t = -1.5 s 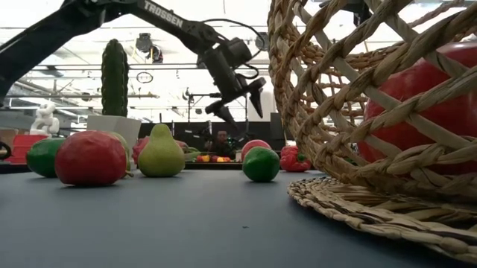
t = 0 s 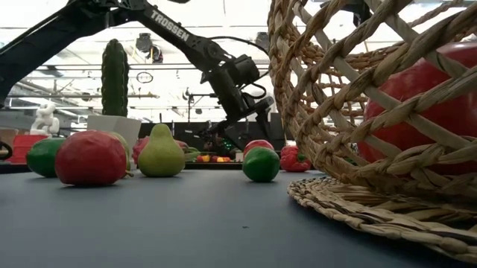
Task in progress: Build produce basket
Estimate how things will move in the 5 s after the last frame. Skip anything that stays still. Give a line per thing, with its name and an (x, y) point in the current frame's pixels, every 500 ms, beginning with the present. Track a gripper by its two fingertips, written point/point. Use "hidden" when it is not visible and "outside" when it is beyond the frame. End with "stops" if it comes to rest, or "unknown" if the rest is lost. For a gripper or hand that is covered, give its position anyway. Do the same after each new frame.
small red apple: (257, 154) (256, 154) (256, 154) (257, 126) (259, 80) hidden hidden hidden hidden hidden hidden
robot's left gripper: (245, 149)/(270, 138) (242, 157)/(268, 147) (245, 156)/(268, 147) (246, 147)/(267, 138) (252, 86)/(268, 67) (253, 12)/outside outside outside outside outside outside
robot's right gripper: outside/(320, 8) outside/(320, 8) outside/(320, 8) outside/(321, 10) outside/(322, 13) outside outside outside outside outside outside

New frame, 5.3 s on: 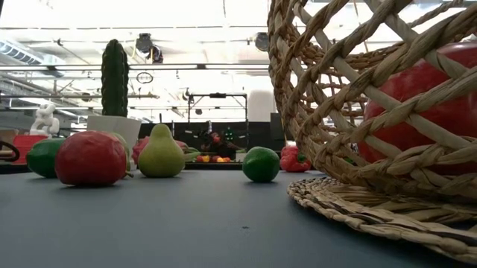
small red apple: hidden hidden hidden hidden hidden hidden (428, 6) (436, 25) (442, 18) (446, 13) (443, 16)
robot's right gripper: outside outside outside outside outside outside outside/(427, 13) (412, 9)/(450, 63) outside/(458, 54) outside/(464, 30) outside/(469, 33)

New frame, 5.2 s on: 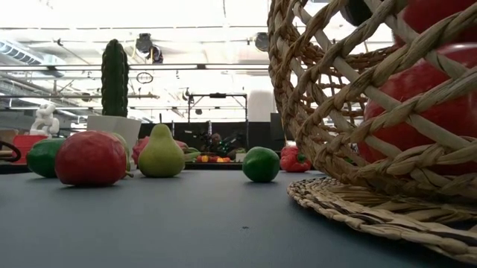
small red apple: (440, 19) (440, 18) (441, 16) (431, 15) (421, 13) (417, 22) hidden hidden hidden (380, 93) (371, 127)
large red tomato: (438, 112) (438, 112) (438, 112) (438, 112) (438, 112) (438, 112) (438, 112) (438, 112) (438, 112) (443, 110) (449, 106)
robot's right gripper: outside/(452, 51) outside/(437, 39) outside/(446, 45) outside/(414, 65) outside/(383, 43) outside/(386, 53) outside outside outside outside/(372, 5) outside

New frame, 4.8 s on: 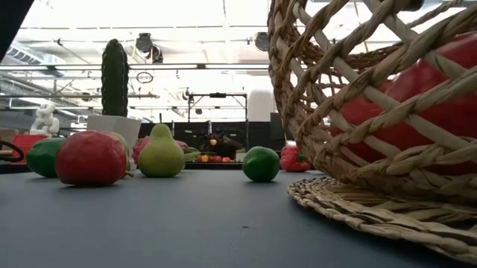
robot's left gripper: outside outside outside outside outside outside (208, 3)/outside (195, 51)/(203, 47) (178, 96)/(190, 95) (166, 116)/(178, 117) (167, 120)/(177, 120)
robot's right gripper: outside/(374, 3) outside outside outside outside outside outside outside outside outside outside

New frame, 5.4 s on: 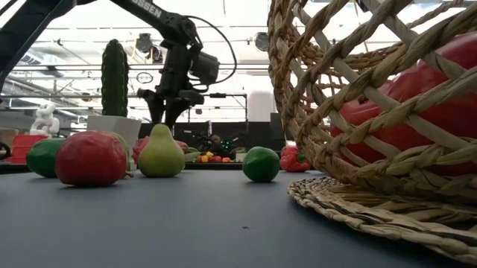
pink dragon fruit: (162, 153) (162, 153) (162, 152) (166, 145) (177, 109) (195, 45) (222, 0) hidden hidden hidden hidden
robot's left gripper: (158, 129)/(168, 131) (164, 132)/(175, 134) (166, 133)/(171, 133) (169, 133)/(170, 133) (180, 90)/(181, 90) (197, 27)/(198, 27) outside outside outside outside outside
robot's right gripper: outside outside outside outside outside (320, 1)/(320, 2) outside outside outside outside outside

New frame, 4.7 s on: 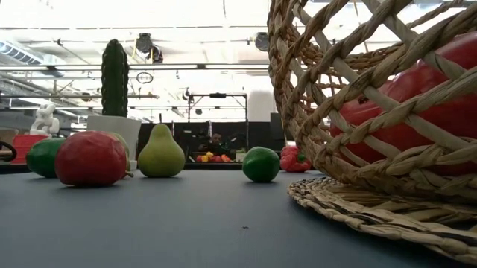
small red apple: (371, 127) (371, 127) (371, 127) (371, 127) (371, 127) (371, 127) (371, 127) (371, 127) (368, 128) (365, 130) (362, 132)

